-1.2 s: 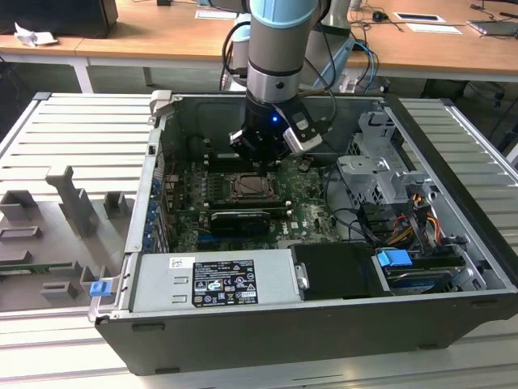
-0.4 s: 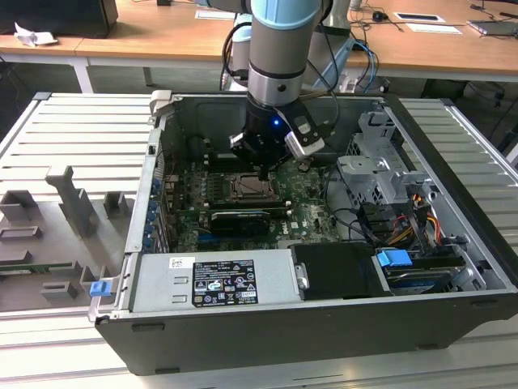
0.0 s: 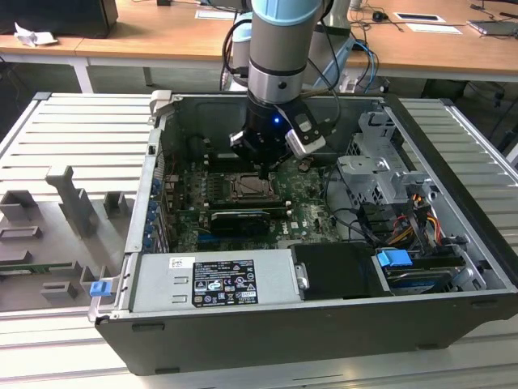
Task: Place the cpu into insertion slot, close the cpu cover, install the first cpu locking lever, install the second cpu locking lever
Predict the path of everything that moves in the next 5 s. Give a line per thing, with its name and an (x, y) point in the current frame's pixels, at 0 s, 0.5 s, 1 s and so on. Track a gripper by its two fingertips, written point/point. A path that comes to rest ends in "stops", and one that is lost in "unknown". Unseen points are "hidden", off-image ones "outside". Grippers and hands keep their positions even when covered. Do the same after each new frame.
gripper: (263, 179)/(263, 179) (264, 181)/(263, 181) (264, 186)/(264, 186) (265, 189)/(265, 189) (264, 191)/(264, 192) (261, 192)/(260, 192) (258, 192)/(257, 192) (254, 193)/(253, 193) (251, 193)/(251, 193) (249, 195)/(248, 195) (247, 196)/(246, 196)

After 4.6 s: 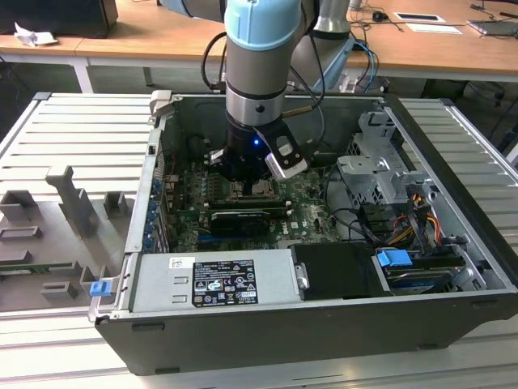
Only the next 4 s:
gripper: (248, 195)/(247, 195) (246, 196)/(246, 196) (238, 201)/(237, 201) (235, 203)/(234, 203) (231, 203)/(231, 203) (231, 203)/(230, 203) (230, 201)/(230, 201) (230, 194)/(230, 194) (230, 191)/(230, 191)

